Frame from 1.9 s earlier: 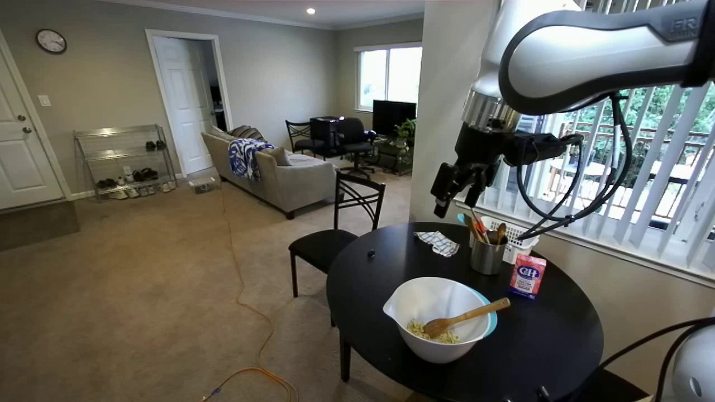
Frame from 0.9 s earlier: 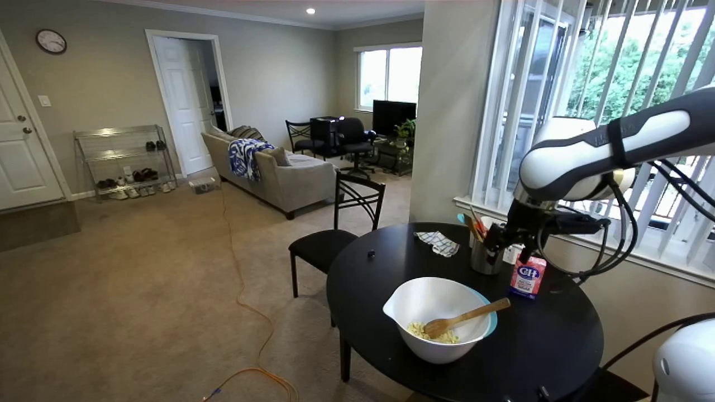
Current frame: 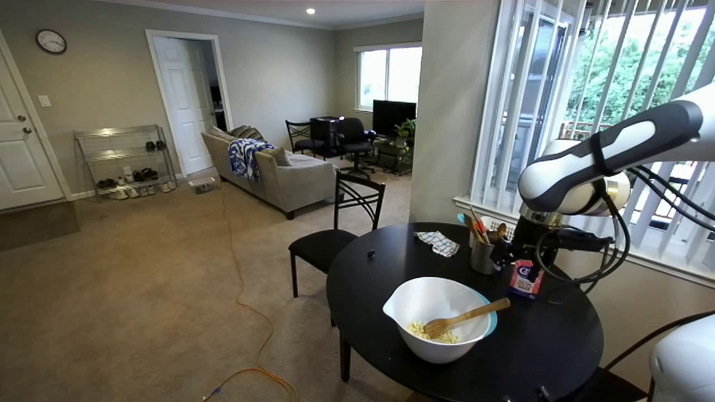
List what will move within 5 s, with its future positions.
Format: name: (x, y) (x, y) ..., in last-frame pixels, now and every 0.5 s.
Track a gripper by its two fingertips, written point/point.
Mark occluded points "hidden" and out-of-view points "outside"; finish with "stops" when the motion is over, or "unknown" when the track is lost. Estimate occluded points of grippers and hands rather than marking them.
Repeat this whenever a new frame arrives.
gripper: (530, 281)/(498, 278) (519, 292)/(489, 285) (507, 311)/(477, 300) (507, 316)/(476, 304) (506, 305)/(476, 296) (499, 293)/(470, 288) (500, 293)/(471, 288) (498, 298)/(469, 291) (504, 299)/(478, 283) (500, 293)/(479, 270) (500, 299)/(482, 275)

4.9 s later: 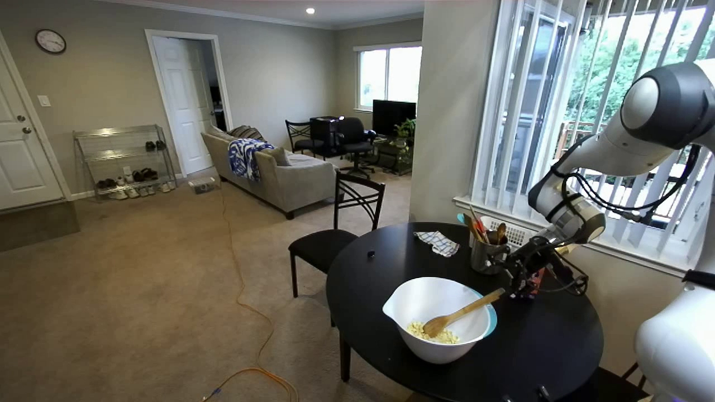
gripper: (500, 298)/(481, 274) (500, 298)/(481, 274) (509, 306)/(489, 281) (508, 306)/(490, 281) (504, 304)/(486, 281) (504, 304)/(486, 281) (498, 303)/(483, 280) (498, 309)/(487, 290) (497, 292)/(493, 276) (499, 292)/(496, 277) (498, 297)/(493, 283)

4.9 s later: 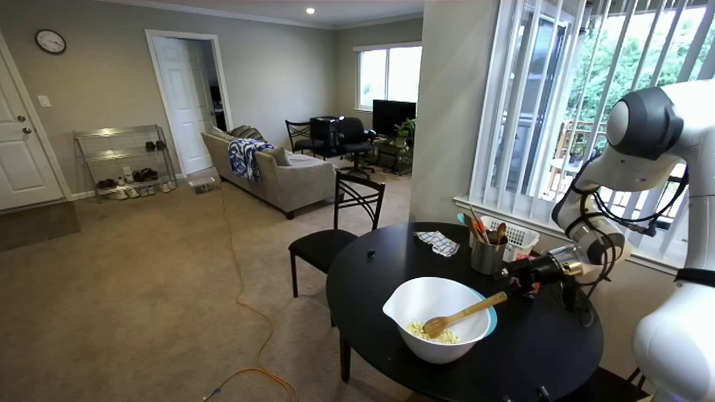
wooden slotted spoon: (461, 315) (462, 317) (463, 317) (463, 317) (463, 317) (463, 317) (463, 317) (463, 316) (464, 310) (468, 301) (471, 293)
gripper: (498, 294)/(495, 279) (496, 304)/(488, 291) (505, 307)/(494, 295) (511, 312)/(499, 297) (505, 311)/(494, 294) (499, 309)/(487, 294) (500, 309)/(487, 294) (495, 307)/(488, 299) (494, 305)/(493, 303) (497, 300)/(495, 298) (506, 278)/(505, 277)

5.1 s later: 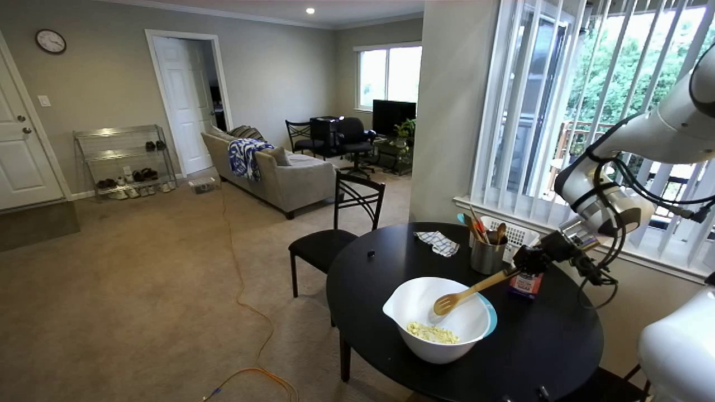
wooden slotted spoon: (471, 291) (465, 283) (465, 289) (466, 295) (466, 295) (473, 297) (476, 291) (474, 294) (461, 295) (457, 299) (449, 298)
white mixing bowl with blue grip: (440, 318) (440, 318) (440, 318) (440, 318) (441, 318) (447, 318) (455, 318) stops
pale yellow food pieces: (432, 333) (432, 333) (432, 333) (432, 333) (433, 333) (441, 333) (447, 333) stops
gripper: (507, 276)/(505, 275) (497, 262)/(495, 261) (486, 263)/(484, 263) (484, 272)/(482, 273) (483, 272)/(481, 273) (487, 270)/(485, 271) (484, 262)/(483, 264) (480, 263)/(479, 264) (469, 264)/(468, 266) (465, 269)/(464, 271) (456, 270)/(455, 272)

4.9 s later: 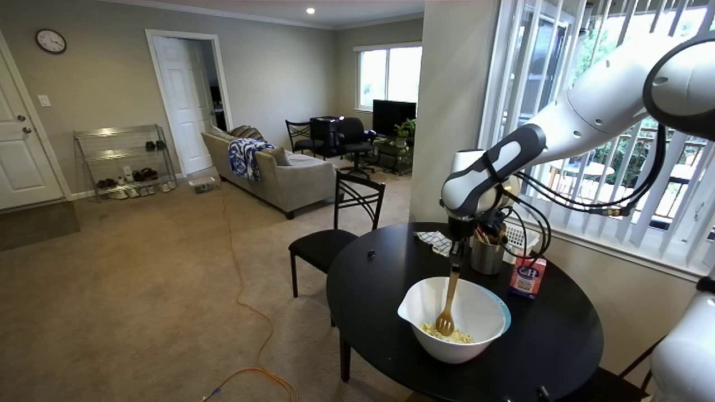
wooden slotted spoon: (449, 298) (451, 300) (453, 303) (456, 305) (473, 308) (477, 310) (480, 311) (481, 311) (472, 308) (463, 309) (453, 311)
gripper: (457, 270)/(457, 272) (446, 276)/(446, 278) (451, 275)/(450, 277) (464, 274)/(464, 275) (481, 277)/(480, 279) (484, 277)/(484, 279) (489, 279)/(489, 281) (490, 279)/(491, 281) (482, 277)/(483, 279) (469, 276)/(469, 278) (459, 283)/(460, 285)

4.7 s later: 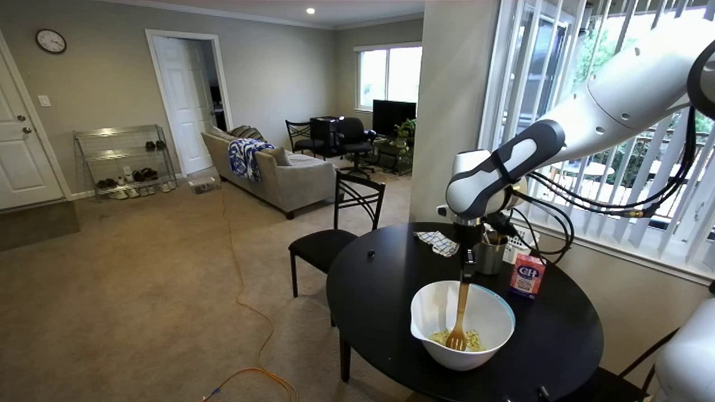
wooden slotted spoon: (461, 312) (446, 310) (442, 302) (443, 297) (445, 291) (458, 296) (466, 305) (462, 311) (449, 306) (439, 300) (437, 305)
pale yellow food pieces: (458, 339) (459, 339) (459, 339) (457, 339) (454, 337) (454, 337) (454, 337) (447, 337) stops
gripper: (466, 281)/(467, 283) (452, 280)/(453, 282) (445, 269)/(447, 271) (446, 269)/(448, 271) (447, 266)/(448, 268) (459, 271)/(460, 273) (466, 277)/(467, 280) (464, 282)/(465, 284) (450, 275)/(451, 278) (441, 269)/(442, 271) (442, 276)/(443, 279)

